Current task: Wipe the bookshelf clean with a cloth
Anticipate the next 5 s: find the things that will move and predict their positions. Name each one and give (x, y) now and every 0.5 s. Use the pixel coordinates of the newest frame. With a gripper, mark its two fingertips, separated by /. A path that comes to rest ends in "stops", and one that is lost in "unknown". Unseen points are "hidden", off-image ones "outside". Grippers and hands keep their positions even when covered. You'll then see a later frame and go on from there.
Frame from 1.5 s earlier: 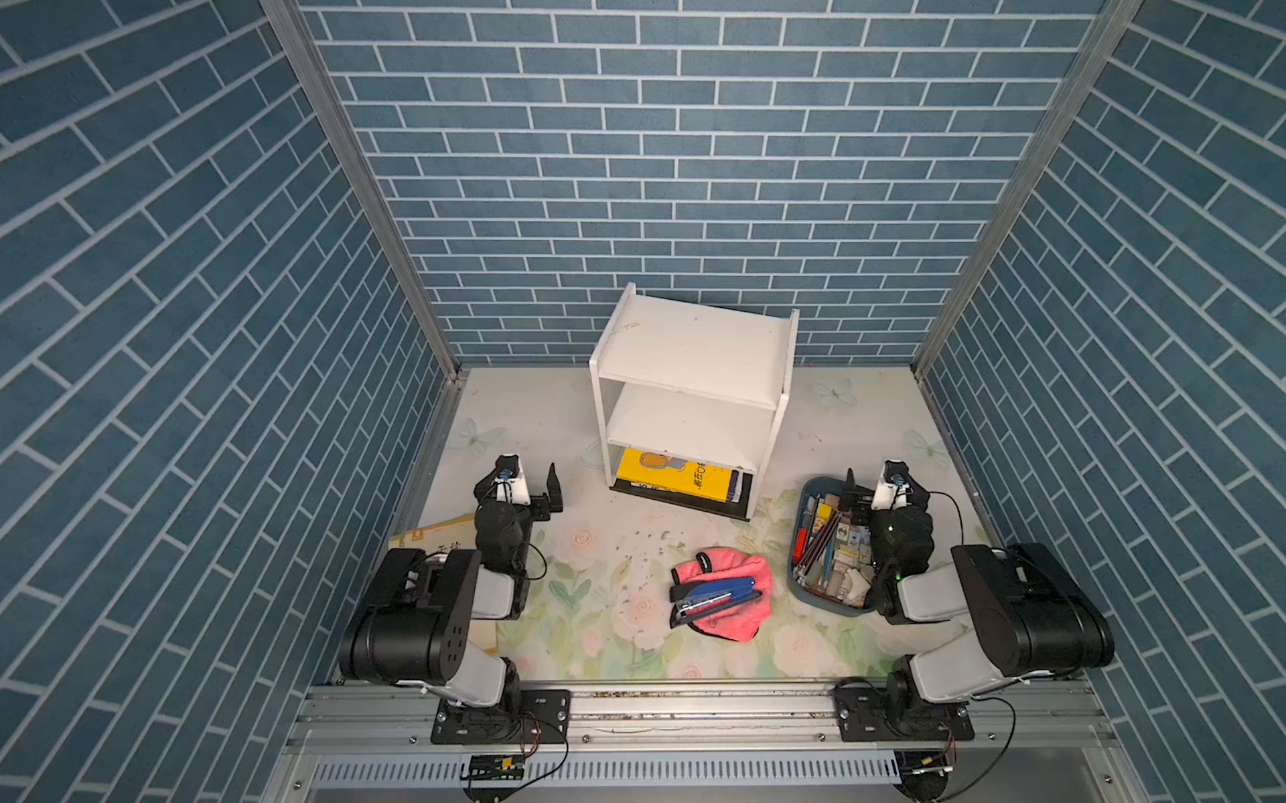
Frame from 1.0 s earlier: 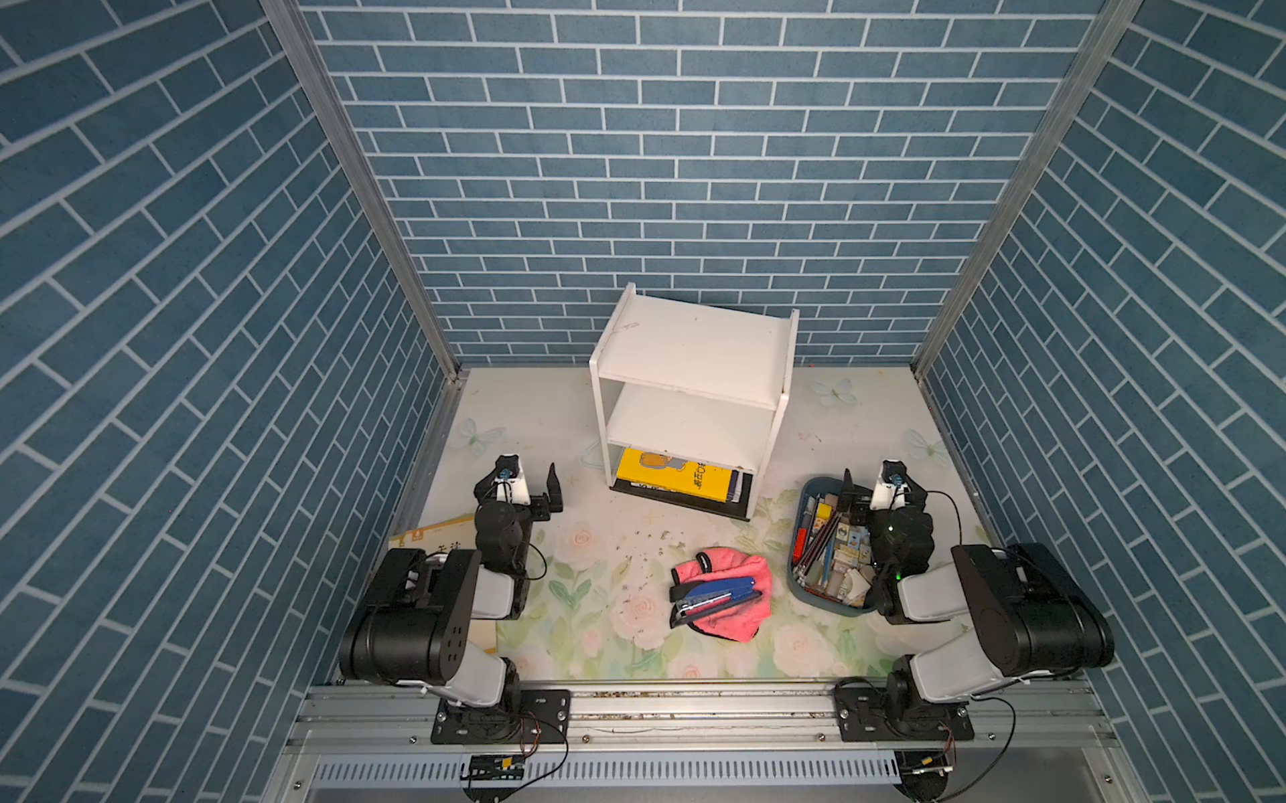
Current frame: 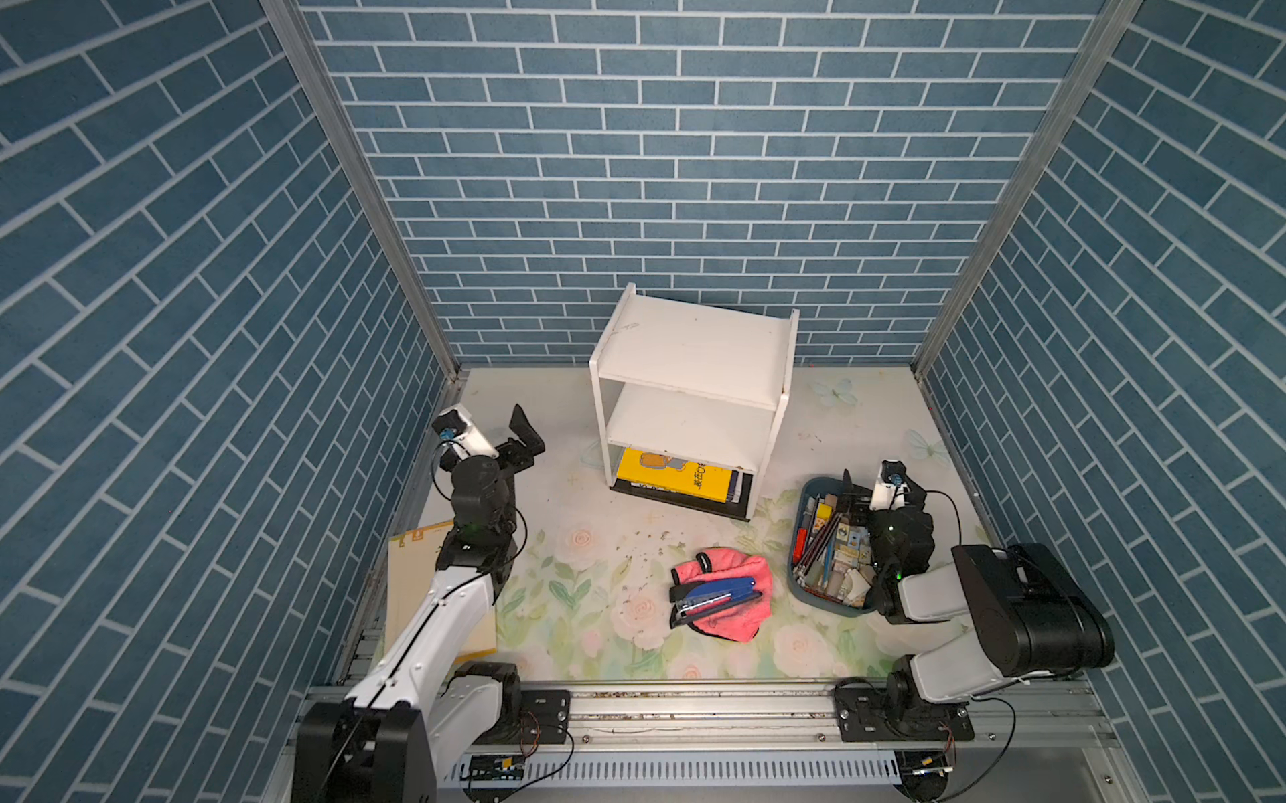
blue stapler: (715, 600) (715, 600) (715, 600) (715, 600) (715, 600) (714, 600) (717, 592) (700, 586) (682, 579) stops
robot's left gripper: (469, 430)/(518, 408) (491, 471)/(528, 453) (658, 545)/(698, 560) (709, 565)/(748, 601) (690, 574)/(728, 615) (665, 585)/(689, 621) (669, 594)/(684, 615) (673, 582)/(691, 599) (677, 541)/(696, 552) (591, 525)/(631, 518) (492, 488)/(540, 468)
robot's right gripper: (847, 472)/(900, 474) (871, 451)/(928, 460) (898, 457)/(949, 469) (910, 466)/(967, 474) (903, 500)/(961, 513) (906, 505)/(964, 518) (904, 506)/(962, 518) (907, 506)/(965, 518) (910, 508)/(969, 520) (886, 478)/(940, 488) (788, 519)/(815, 522)

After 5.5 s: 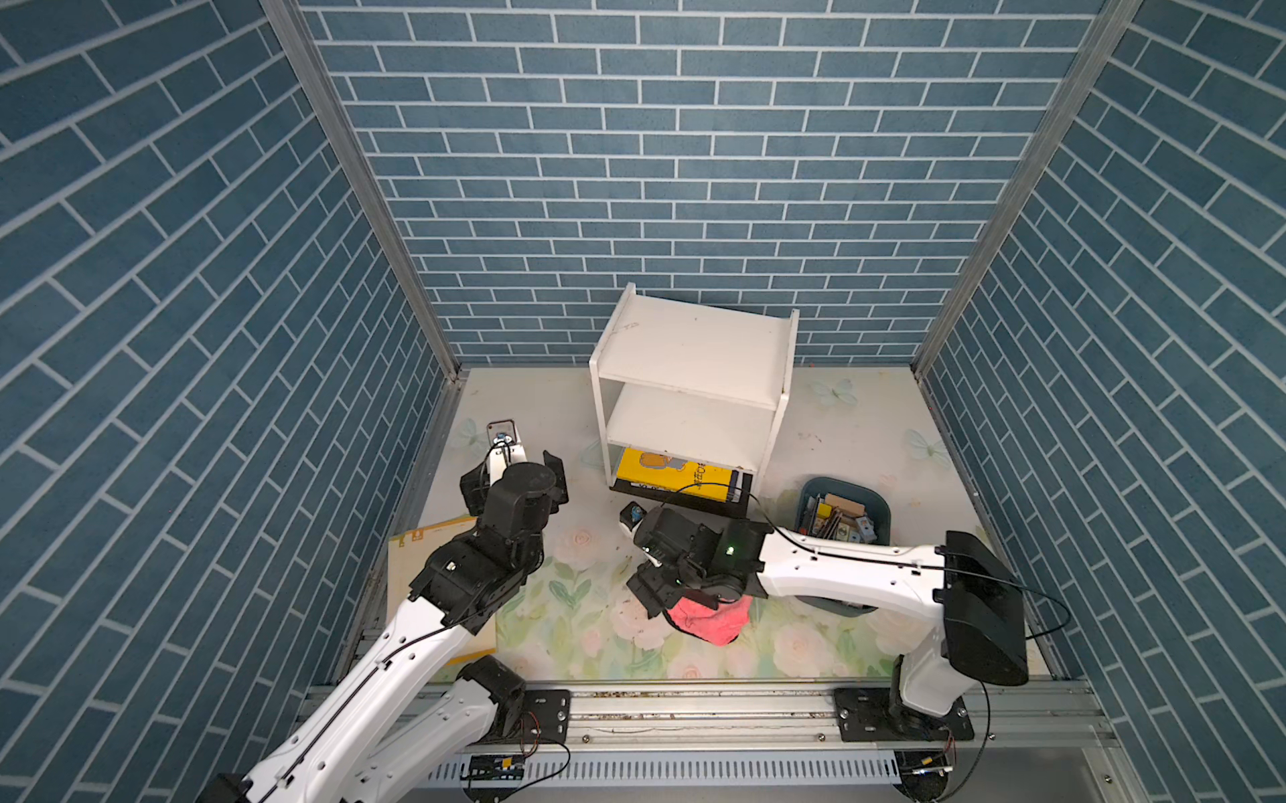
robot's right gripper: (634, 587)/(670, 549) (650, 578)/(680, 545) (657, 571)/(672, 554) (656, 566)/(670, 548) (654, 560)/(668, 542) (649, 578)/(665, 558) (667, 592)/(694, 558) (670, 598)/(697, 566) (675, 598)/(695, 573) (680, 591)/(698, 570) (677, 586)/(696, 563)

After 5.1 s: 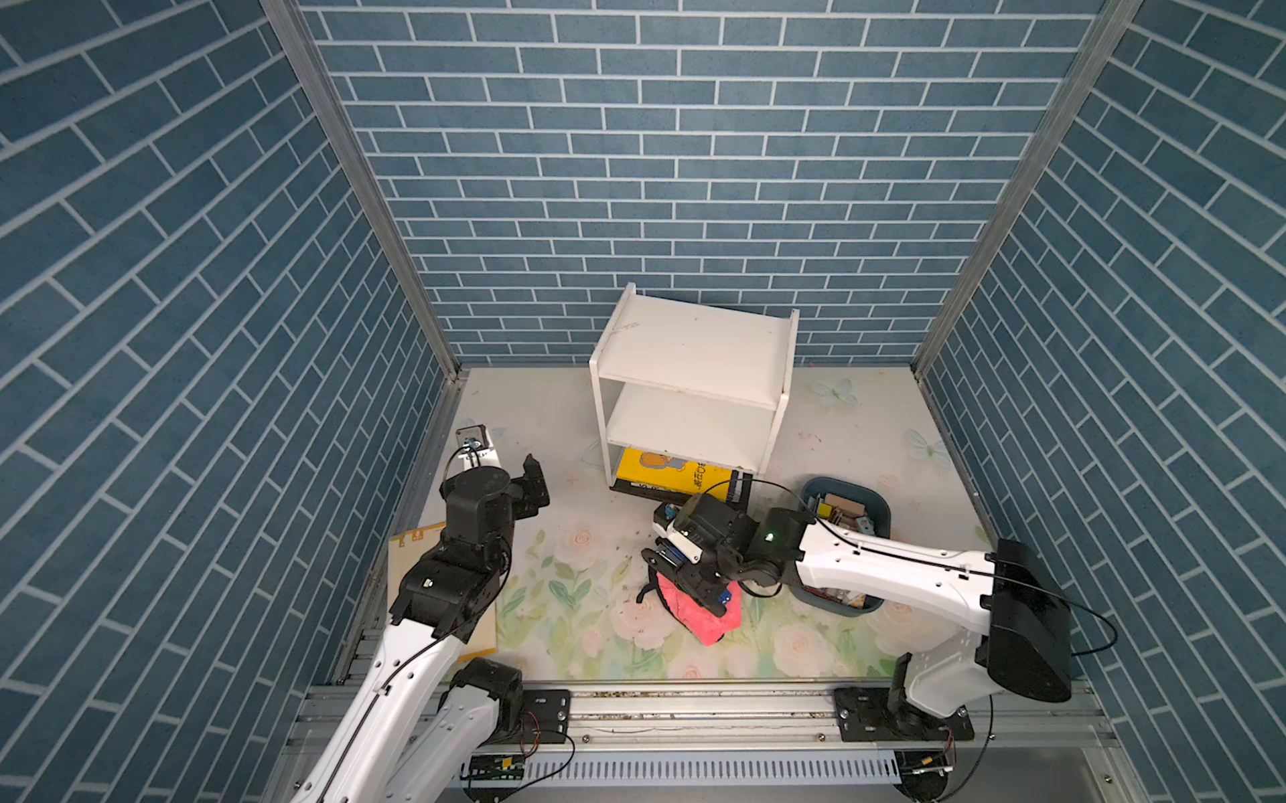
pink cloth: (697, 600) (686, 594) (663, 584) (646, 584) (645, 584) (643, 584) (645, 583) (692, 563) (785, 516) (828, 532) (792, 483)
blue stapler: (689, 576) (657, 562) (607, 540) (569, 569) stops
robot's left gripper: (475, 469)/(530, 458) (474, 469)/(530, 458) (474, 470)/(529, 458) (468, 469)/(524, 457) (481, 468)/(534, 458) (491, 464)/(543, 457) (483, 465)/(536, 456) (489, 463)/(539, 450) (564, 446)/(599, 452) (593, 393)/(615, 402) (605, 419)/(609, 421)
robot's right gripper: (676, 585)/(696, 562) (663, 568)/(680, 551) (596, 549)/(619, 535) (554, 583)/(584, 559) (633, 563)/(668, 529) (642, 620)/(655, 566) (630, 603)/(631, 563) (647, 574)/(648, 569) (795, 498)/(797, 494) (841, 509)/(843, 505) (810, 457)/(813, 454)

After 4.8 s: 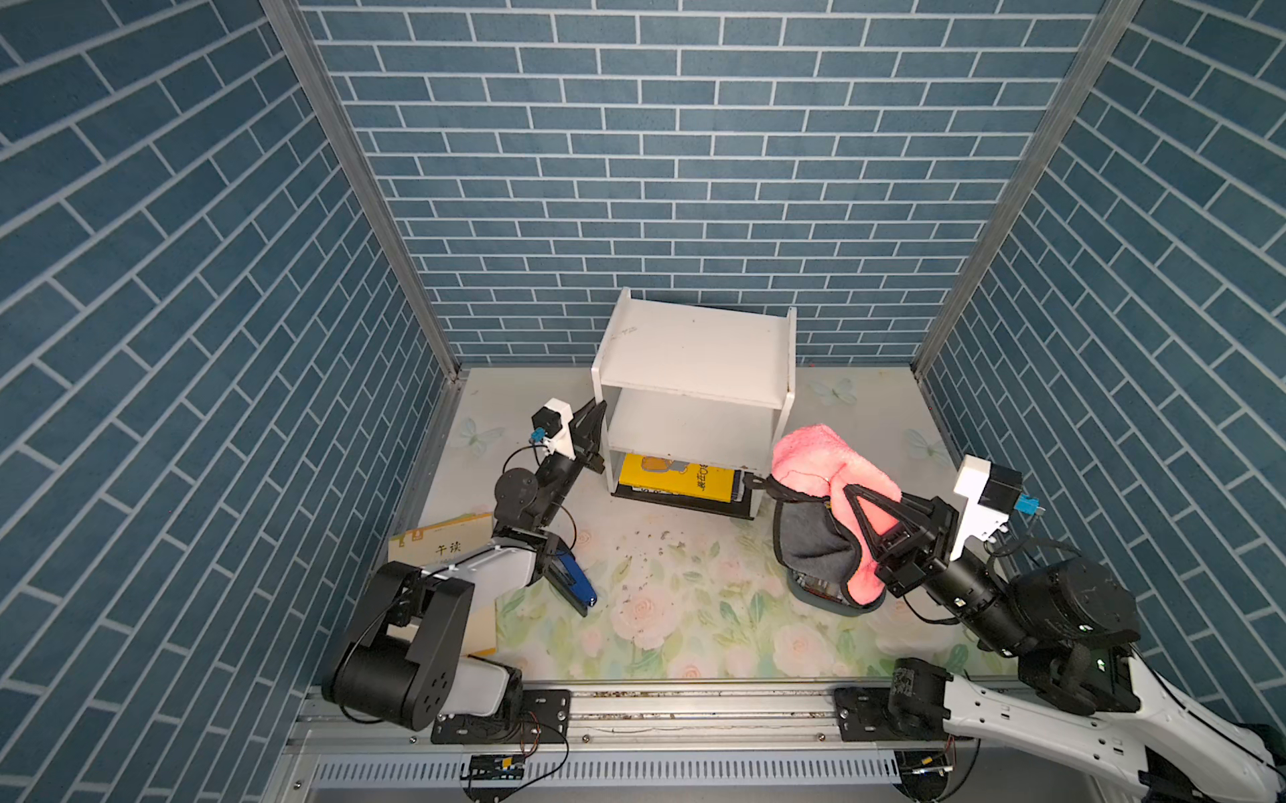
pink cloth: (832, 512) (731, 438) (615, 342) (589, 352) (666, 436) (735, 489) (695, 373) (662, 289) (657, 328) (653, 366) (646, 395)
white bookshelf: (693, 399) (700, 416) (698, 423) stops
yellow book: (683, 482) (700, 505) stops
robot's left gripper: (600, 401)/(604, 403) (637, 460)/(640, 463) (625, 475)/(628, 477) (622, 477)/(624, 478) (623, 477)/(624, 478) (611, 474)/(612, 474) (618, 479)/(627, 485) (628, 480)/(641, 489) (640, 489)/(643, 492) stops
robot's right gripper: (842, 485)/(844, 481) (727, 416)/(731, 413) (601, 300)/(605, 297) (557, 332)/(560, 330) (600, 415)/(603, 412) (762, 445)/(764, 439) (648, 317)/(652, 315) (657, 235)/(662, 233) (643, 350)/(647, 347) (631, 374)/(665, 349) (642, 393)/(666, 375)

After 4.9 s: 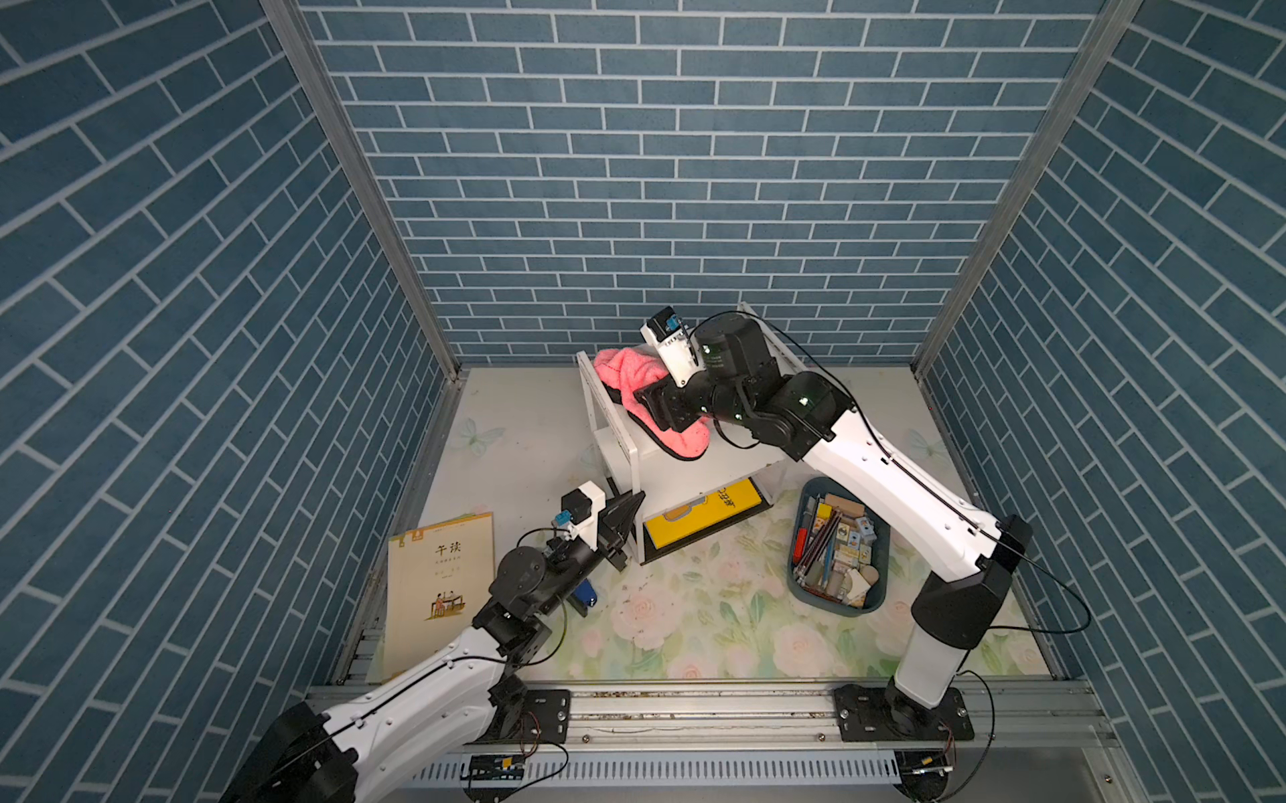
pink cloth: (649, 397) (634, 384) (619, 371) (639, 365) (682, 365) (725, 365) (747, 341) (764, 311) (780, 281) (780, 294) (776, 317)
robot's right gripper: (637, 395)/(669, 371) (649, 383)/(653, 380) (607, 357)/(611, 354) (667, 352)/(671, 350) (766, 357)/(771, 356) (753, 373)/(756, 370) (625, 377)/(628, 375) (730, 376)/(734, 374) (779, 294)/(785, 292) (745, 270)/(749, 269) (774, 302)/(778, 301)

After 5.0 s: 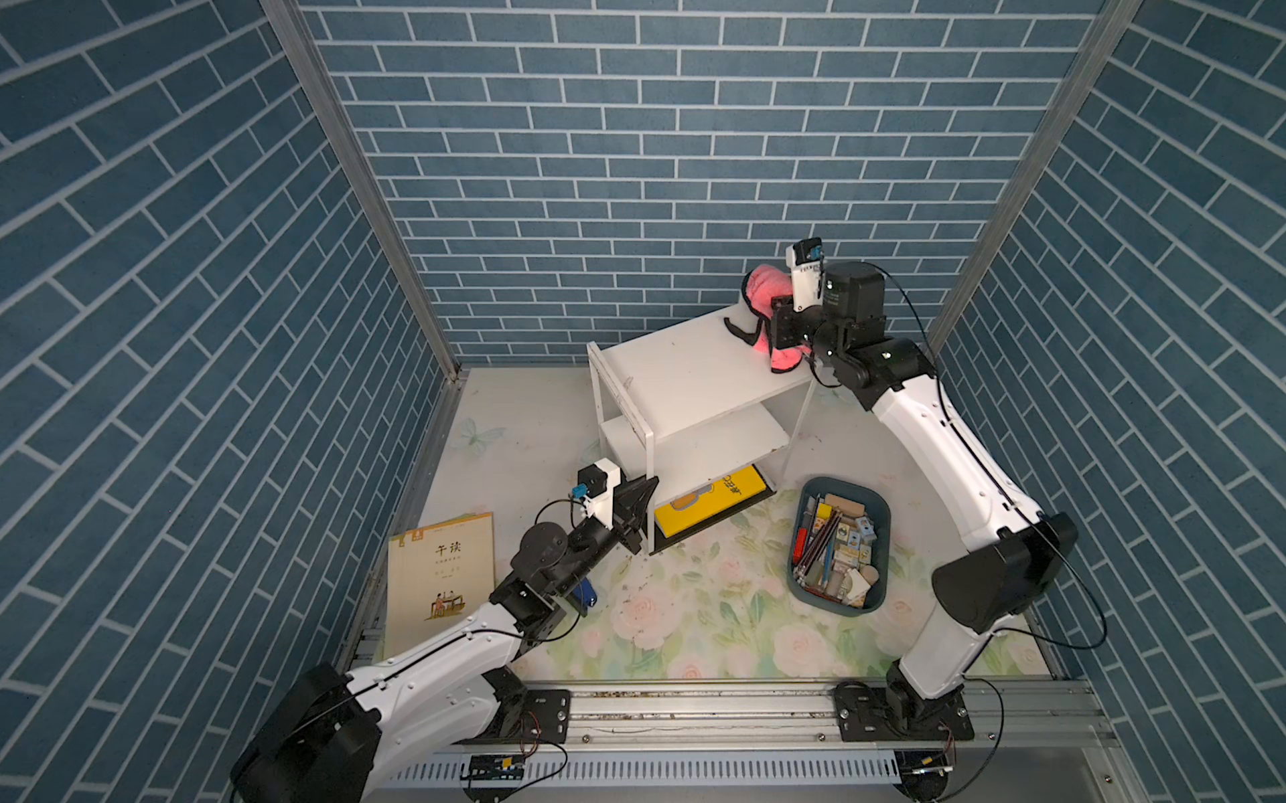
pink cloth: (776, 317) (794, 409) (812, 502) (757, 501) (705, 477) (687, 468) (674, 464) (660, 464) (643, 462) (628, 456) (651, 467)
robot's left gripper: (653, 476)/(656, 478) (653, 473)/(656, 475) (629, 474)/(643, 482) (622, 479)/(644, 496) (631, 474)/(644, 484) (629, 458)/(647, 472) (608, 464)/(629, 474) (638, 461)/(641, 464) stops
robot's right gripper: (774, 302)/(778, 301) (827, 370)/(831, 369) (830, 488)/(833, 487) (758, 499)/(760, 496) (699, 455)/(702, 451) (674, 441)/(677, 438) (666, 443)/(669, 440) (644, 420)/(646, 418) (642, 451)/(645, 449) (620, 447)/(623, 444) (639, 449)/(642, 446)

